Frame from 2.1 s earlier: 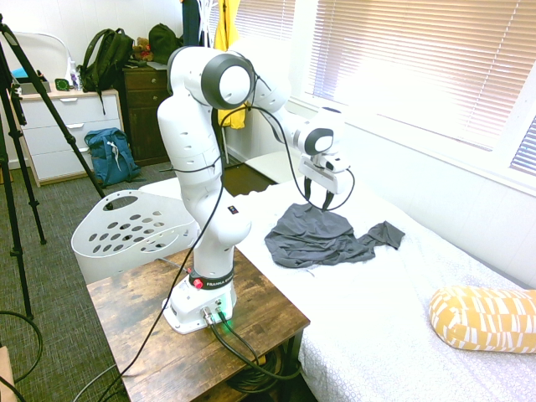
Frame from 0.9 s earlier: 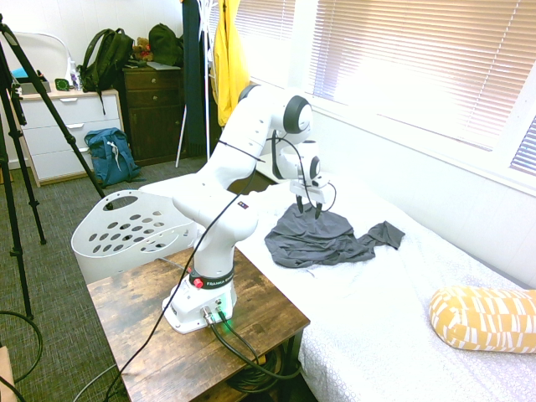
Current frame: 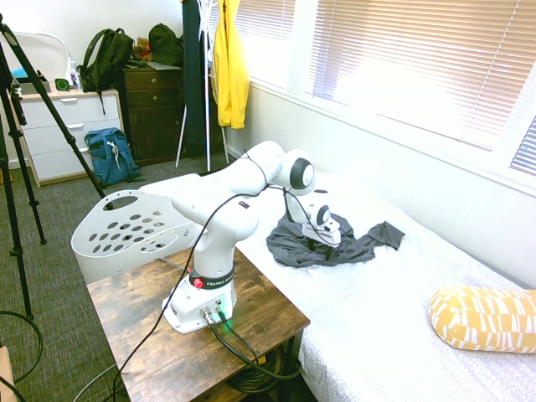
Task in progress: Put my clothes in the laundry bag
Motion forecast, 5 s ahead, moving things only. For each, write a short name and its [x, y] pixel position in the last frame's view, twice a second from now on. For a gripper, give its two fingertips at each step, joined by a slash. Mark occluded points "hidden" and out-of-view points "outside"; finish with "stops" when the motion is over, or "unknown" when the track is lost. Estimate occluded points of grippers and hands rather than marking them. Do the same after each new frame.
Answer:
dark gray shirt: [325, 240] [325, 240] [325, 240] [324, 240] [324, 239] [324, 235] [311, 212] [257, 181] [161, 166] [149, 210] [146, 220]
robot gripper: [312, 250]/[327, 257] [312, 252]/[327, 260] [313, 251]/[323, 257] [314, 251]/[319, 254] [312, 247]/[316, 249] [310, 226]/[315, 229] [295, 169]/[300, 170] [236, 117]/[242, 117] [133, 95]/[139, 94] [124, 160]/[130, 159] [118, 178]/[129, 177]

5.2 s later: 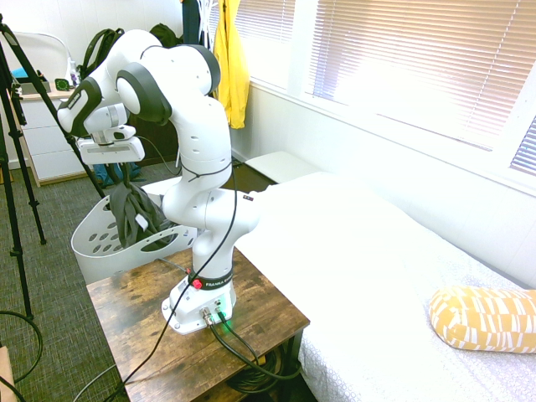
dark gray shirt: [146, 223] [159, 228] [170, 232] [170, 232] [169, 233] [170, 233] [170, 233] [171, 232] [180, 226] [156, 220] hidden
robot gripper: [116, 184]/[128, 183] [141, 173]/[157, 171] [165, 165]/[184, 164] [182, 188]/[200, 192] [183, 203]/[198, 209] [188, 205]/[195, 208] [190, 206]/[194, 208] [191, 206]/[195, 208] [193, 192]/[197, 193] [154, 172]/[159, 173] [146, 163]/[155, 164]

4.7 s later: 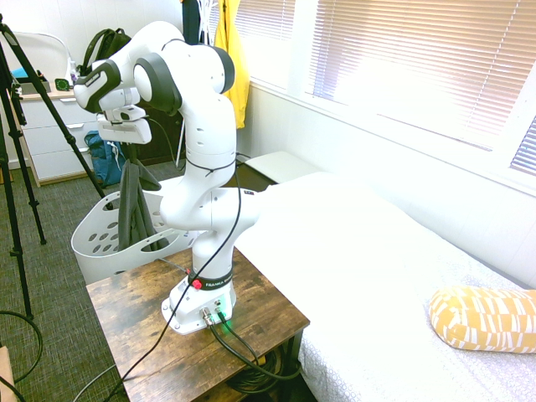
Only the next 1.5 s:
robot gripper: [129, 162]/[135, 163] [162, 164]/[172, 165] [195, 165]/[208, 167] [225, 166]/[243, 168]

